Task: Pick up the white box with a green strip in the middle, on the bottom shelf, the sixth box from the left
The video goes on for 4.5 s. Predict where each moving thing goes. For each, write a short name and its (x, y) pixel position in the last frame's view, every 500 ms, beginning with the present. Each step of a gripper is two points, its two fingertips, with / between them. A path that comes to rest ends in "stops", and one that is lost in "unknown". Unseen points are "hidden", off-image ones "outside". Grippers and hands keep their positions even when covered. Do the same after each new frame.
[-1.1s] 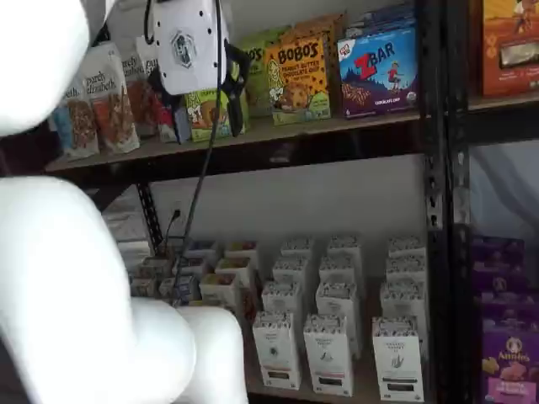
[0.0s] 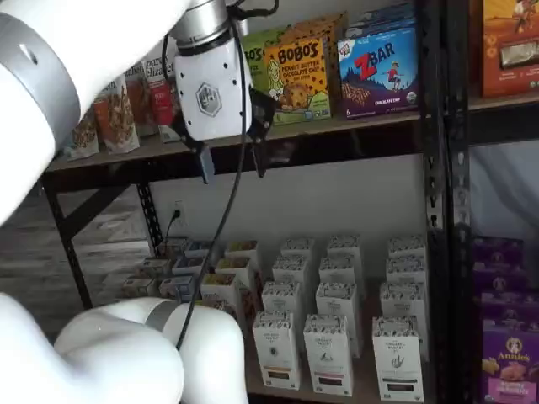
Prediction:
gripper: (211, 170)/(262, 165) (230, 192)/(277, 187) (249, 225)/(294, 221) (267, 261)/(310, 257) (284, 295)/(325, 294) (293, 312)/(333, 311) (305, 323)/(342, 322) (316, 322)/(351, 320) (331, 321)/(366, 319) (346, 327)/(381, 326)

